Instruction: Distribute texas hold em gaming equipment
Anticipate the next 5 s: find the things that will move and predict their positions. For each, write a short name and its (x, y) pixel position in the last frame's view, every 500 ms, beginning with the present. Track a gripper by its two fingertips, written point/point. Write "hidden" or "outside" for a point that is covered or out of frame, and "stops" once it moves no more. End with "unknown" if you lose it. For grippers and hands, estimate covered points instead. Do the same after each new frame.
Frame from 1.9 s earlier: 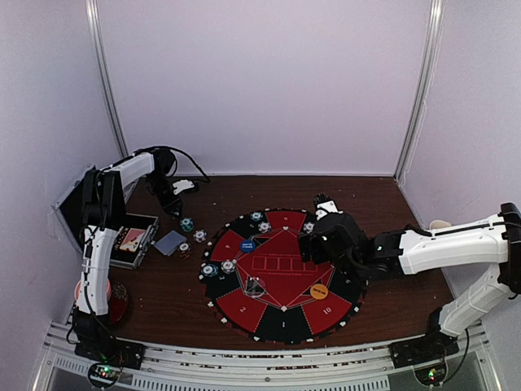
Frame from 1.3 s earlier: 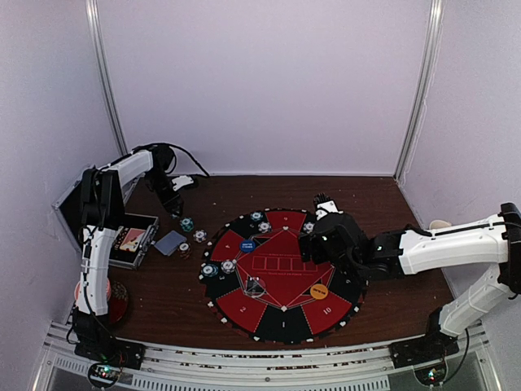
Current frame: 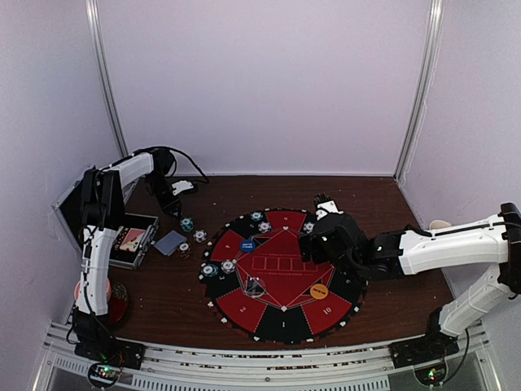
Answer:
green poker chip stack: (186, 222) (186, 222) (186, 222) (186, 222) (186, 222) (186, 222) (186, 222) (186, 222) (185, 218) (192, 215) (222, 221)
left gripper: (173, 218)/(181, 214) (173, 218)/(181, 214) (172, 211)/(180, 207) (174, 208)/(182, 205) (179, 225)/(187, 220) (180, 226)/(189, 221) (182, 228)/(191, 222) (182, 228)/(191, 223) (181, 224)/(190, 218) (189, 220)/(198, 215) (219, 225)/(228, 221)
right gripper: (304, 261)/(302, 241) (304, 261)/(302, 241) (304, 261)/(302, 241) (304, 261)/(302, 241) (304, 260)/(302, 240) (304, 260)/(302, 240) (304, 260)/(302, 240) (304, 260)/(302, 240) (304, 260)/(302, 240) (304, 260)/(302, 240) (310, 253)/(310, 233)

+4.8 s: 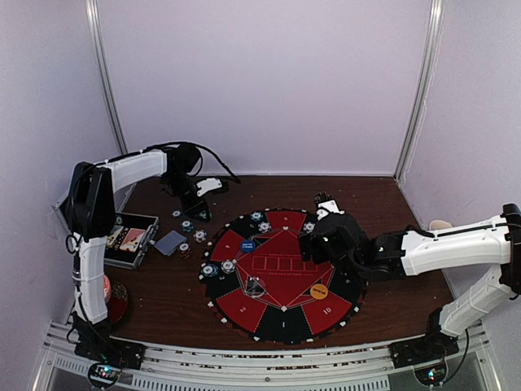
green poker chip stack: (203, 214) (261, 234) (292, 268) (292, 268) (292, 268) (292, 268) (292, 268) (292, 268) hidden hidden (306, 262)
left gripper: (199, 219)/(208, 215) (257, 238)/(267, 233) (287, 272)/(296, 268) (266, 251)/(278, 244) (242, 227)/(258, 218) (182, 220)/(199, 209) (177, 223)/(195, 209) (173, 224)/(191, 209) stops
right gripper: (304, 260)/(302, 240) (321, 240)/(325, 218) (346, 228)/(351, 201) (334, 231)/(336, 203) (320, 234)/(319, 206) (274, 264)/(264, 245) (280, 273)/(271, 254) (285, 278)/(276, 260) (288, 276)/(282, 262) (293, 274)/(288, 262) (303, 269)/(297, 258)

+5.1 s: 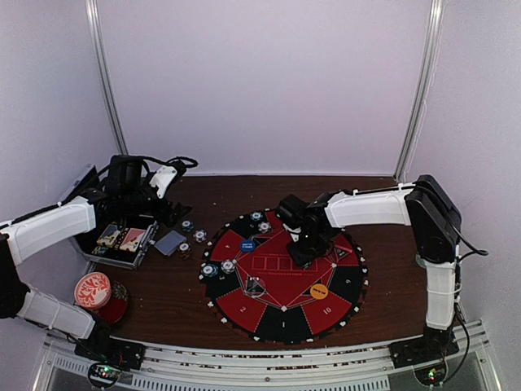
green poker chip stack: (306, 262) (307, 260) (308, 260) (308, 260) (308, 260) (308, 260) (309, 259) (315, 255) (320, 250) (323, 241) (326, 232)
right gripper: (305, 268)/(299, 257) (305, 259)/(297, 244) (306, 263)/(300, 247) (306, 265)/(300, 252) (306, 266)/(301, 253) (306, 266)/(302, 254) (307, 265)/(305, 254) (313, 260)/(310, 250) (319, 254)/(315, 244) (322, 245)/(319, 235) (326, 235)/(322, 226)

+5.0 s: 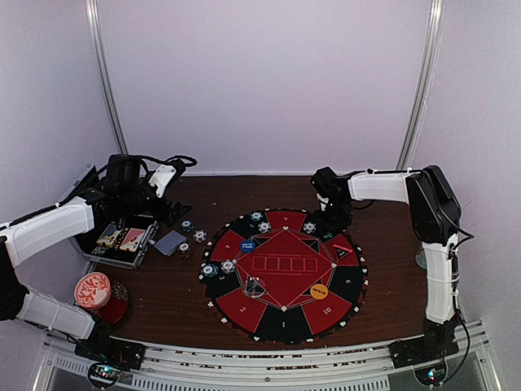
left gripper: (173, 224)/(191, 208) (173, 224)/(191, 208) (173, 224)/(191, 208) (173, 224)/(191, 208) (174, 227)/(193, 211) (173, 229)/(191, 215) (175, 239)/(192, 227) (174, 249)/(190, 239) (173, 254)/(189, 245) (175, 257)/(190, 248) (176, 257)/(189, 248)
right gripper: (326, 235)/(322, 226) (326, 235)/(321, 224) (322, 226)/(316, 212) (315, 219)/(310, 202) (309, 258)/(302, 237) (323, 254)/(320, 232) stops

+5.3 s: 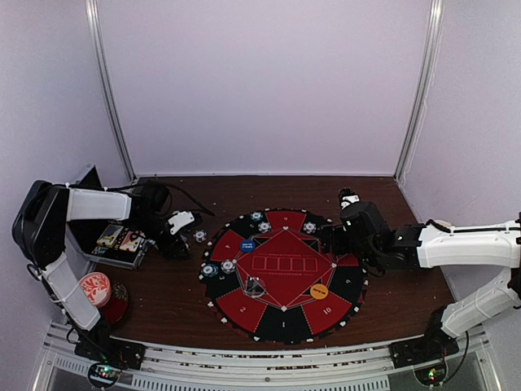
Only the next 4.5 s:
brown poker chip stack: (184, 248) (184, 248) (184, 248) (188, 245) (210, 277) (218, 286) stops
left gripper: (177, 257)/(189, 248) (179, 256)/(188, 247) (180, 255)/(188, 246) (183, 250)/(192, 242) (205, 284)/(213, 274) (213, 292)/(221, 282) (216, 292)/(224, 281) (217, 292)/(225, 280) (215, 293)/(227, 279) (199, 275)/(214, 264)

